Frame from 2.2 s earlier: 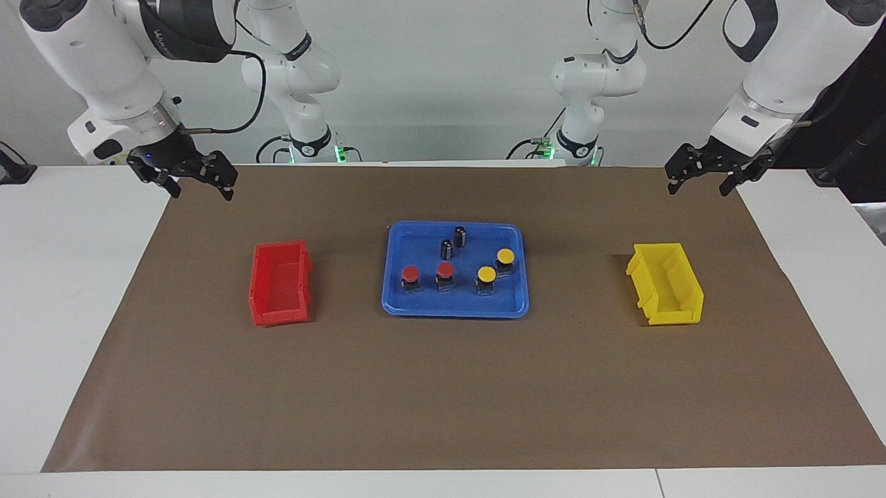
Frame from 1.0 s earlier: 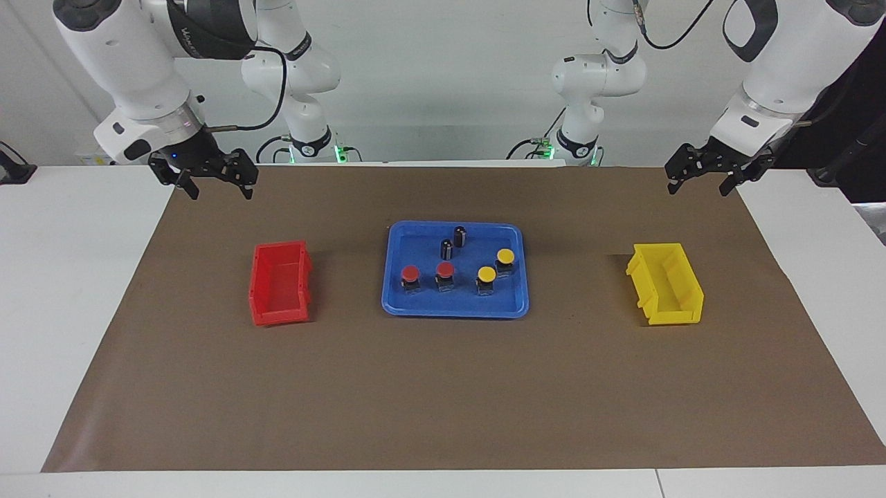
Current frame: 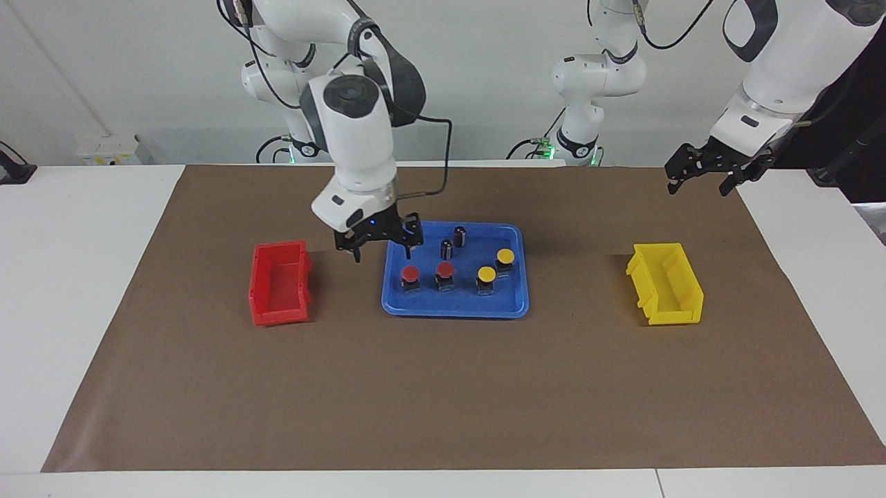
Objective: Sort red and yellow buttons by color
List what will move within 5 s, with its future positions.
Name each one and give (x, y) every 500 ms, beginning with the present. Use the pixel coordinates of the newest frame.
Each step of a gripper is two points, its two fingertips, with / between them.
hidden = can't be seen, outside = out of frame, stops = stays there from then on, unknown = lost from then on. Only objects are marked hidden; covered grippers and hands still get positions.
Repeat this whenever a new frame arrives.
red push button: (410, 278) (410, 278) (410, 278) (410, 278) (410, 278) (410, 278) (366, 269) (291, 267) (279, 268) stops
yellow push button: (505, 261) (505, 261) (505, 261) (505, 261) (505, 261) (505, 261) (505, 261) (505, 261) (505, 261) (507, 261) (534, 254)
robot's left gripper: (675, 190)/(723, 191) (675, 190)/(723, 191) (675, 190)/(723, 191) (673, 190)/(721, 191) (629, 215)/(675, 213) (558, 231)/(600, 229) (520, 249)/(560, 247) (495, 257)/(532, 256) (491, 257)/(527, 257) (498, 261)/(514, 260) (517, 244)/(534, 243)
robot's right gripper: (359, 260)/(406, 257) (394, 290)/(434, 287) (395, 282)/(429, 279) (396, 280)/(423, 277) (399, 280)/(423, 277) (403, 278)/(420, 276) (342, 257)/(361, 255) (268, 262)/(287, 259) (267, 265)/(285, 262) (274, 264)/(291, 260) (276, 265)/(292, 262)

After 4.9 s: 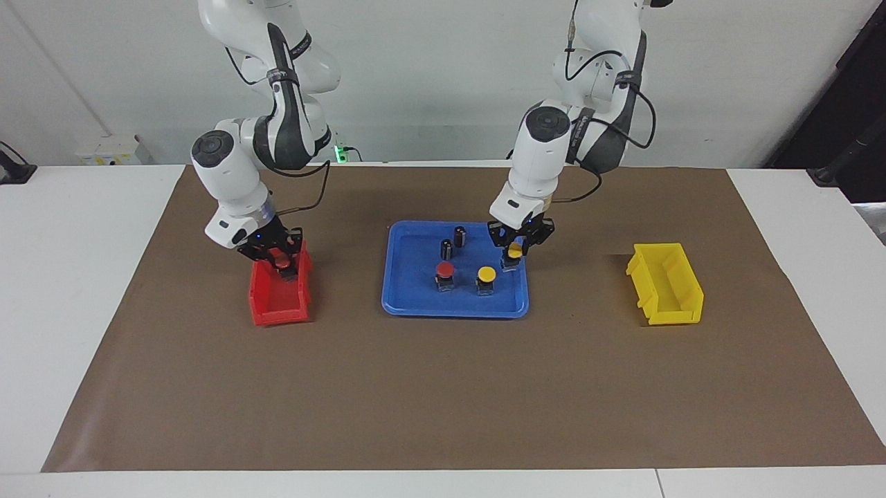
red push button: (444, 277) (444, 277) (444, 277) (444, 277) (444, 277) (444, 277) (444, 277) (439, 276) (361, 273) (302, 275) (281, 282)
yellow push button: (512, 257) (618, 240) (689, 253) (684, 260) (673, 260) (660, 260) stops
robot's left gripper: (507, 253)/(524, 252) (612, 233)/(631, 232) (693, 248)/(712, 248) (681, 256)/(698, 256) (660, 258)/(677, 259) (656, 262)/(672, 263) (654, 264)/(676, 265) (678, 240)/(713, 242) (715, 169)/(767, 172) (568, 235)/(612, 235) (492, 273)/(532, 271)
robot's right gripper: (276, 266)/(292, 263) (273, 265)/(289, 262) (265, 263)/(290, 258) (289, 255)/(320, 249) (421, 261)/(454, 256) (429, 273)/(459, 269) (434, 273)/(460, 269) (436, 273)/(453, 271) (347, 263)/(366, 260) (268, 273)/(288, 269) (265, 280)/(283, 277)

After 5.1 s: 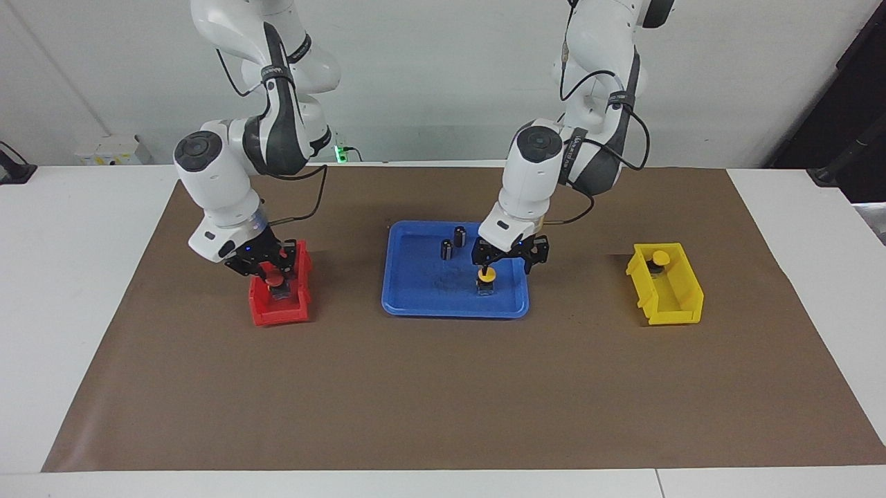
yellow push button: (486, 279) (486, 279) (486, 279) (512, 276) (623, 275) (667, 280) (681, 289) (673, 299) stops
robot's left gripper: (485, 274)/(524, 273) (468, 276)/(505, 273) (475, 280)/(494, 278) (493, 277)/(510, 275) (618, 270)/(638, 270) (688, 274)/(706, 275) (676, 284)/(693, 285) (667, 297)/(684, 298) (668, 298)/(685, 299) (669, 298)/(693, 299) (686, 272)/(719, 276)
robot's right gripper: (266, 280)/(284, 277) (272, 286)/(289, 283) (272, 287)/(291, 284) (264, 285)/(289, 279) (233, 249)/(276, 239) (179, 200)/(229, 192) (154, 164)/(209, 158) (155, 167)/(210, 164) stops

